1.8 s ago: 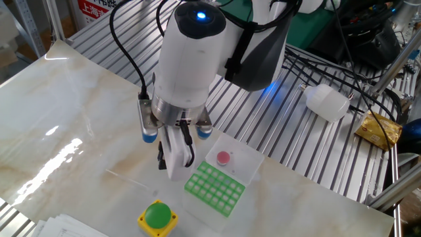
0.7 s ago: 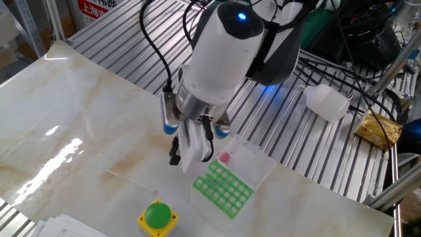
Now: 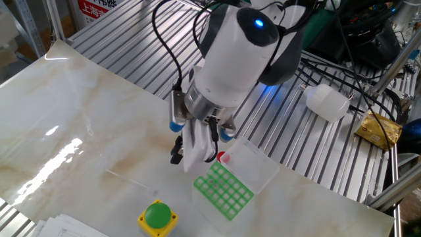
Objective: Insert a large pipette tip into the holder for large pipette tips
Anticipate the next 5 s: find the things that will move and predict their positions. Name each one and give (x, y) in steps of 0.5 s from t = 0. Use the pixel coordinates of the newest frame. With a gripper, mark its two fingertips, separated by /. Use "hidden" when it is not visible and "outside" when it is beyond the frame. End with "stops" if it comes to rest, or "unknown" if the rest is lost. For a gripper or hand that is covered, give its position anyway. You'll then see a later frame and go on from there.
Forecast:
gripper: (174, 158)/(174, 160) (174, 156)/(174, 159) (175, 155)/(175, 158) (177, 152)/(177, 155) (177, 151)/(177, 153) (178, 150)/(178, 153) (181, 149)/(181, 151) (184, 148)/(184, 150) (183, 148)/(183, 151) (180, 152)/(180, 154) (168, 154)/(168, 157)

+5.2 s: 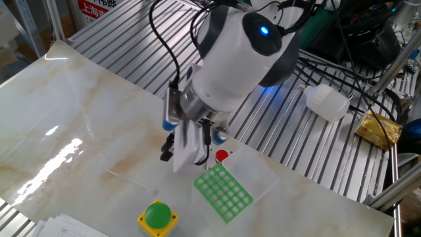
clear large pipette tip: (182, 167) (182, 164) (179, 161) (172, 160) (165, 163) (158, 166) (157, 166) (157, 165) (162, 160) (165, 156) (166, 151)
gripper: (164, 154)/(164, 157) (164, 154)/(164, 157) (163, 152)/(163, 155) (154, 152)/(154, 155) (146, 154)/(146, 157) (138, 158)/(138, 161) (136, 158)/(137, 161) (137, 158)/(137, 161) (140, 159)/(140, 162) (142, 159)/(143, 161) (143, 159)/(144, 161)

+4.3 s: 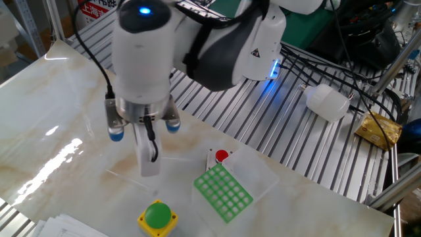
clear large pipette tip: (164, 158) (166, 153) (167, 148) (168, 144) (175, 135) (181, 138) (188, 141) (190, 143) (190, 147) (190, 153) (189, 158)
gripper: (141, 159)/(142, 162) (143, 158)/(144, 161) (143, 158)/(144, 161) (142, 146)/(143, 149) (149, 134)/(150, 137) (163, 129)/(162, 132) (169, 127)/(169, 130) (173, 125)/(173, 129) (172, 129)/(172, 132) (172, 134)/(172, 137) (172, 139)/(172, 142)

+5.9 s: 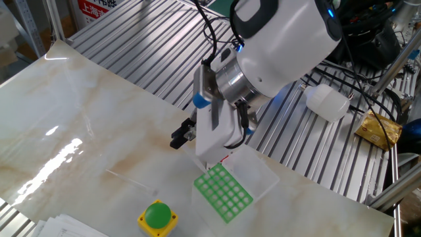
clear large pipette tip: (191, 157) (192, 158) (193, 160) (195, 162) (196, 164) (197, 164) (199, 165) (200, 166) (201, 167) (202, 170) (204, 174)
gripper: (174, 141)/(173, 144) (175, 143)/(175, 146) (177, 145)/(176, 148) (179, 146)/(179, 149) (180, 148)/(180, 151) (181, 148)/(181, 151) (183, 149)/(183, 151) (184, 149)/(184, 152) (187, 151)/(187, 154) stops

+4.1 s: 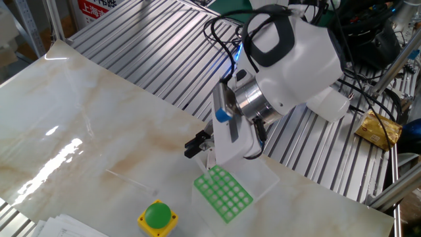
clear large pipette tip: (201, 167) (203, 171) (204, 175) (205, 179) (206, 183) stops
gripper: (187, 151)/(187, 154) (188, 154)/(189, 156) (189, 154)/(189, 156) (189, 154)/(189, 156) (189, 154)/(189, 156) (189, 154)/(189, 156) (193, 141)/(195, 171) (196, 139)/(204, 170) (196, 135)/(209, 165) stops

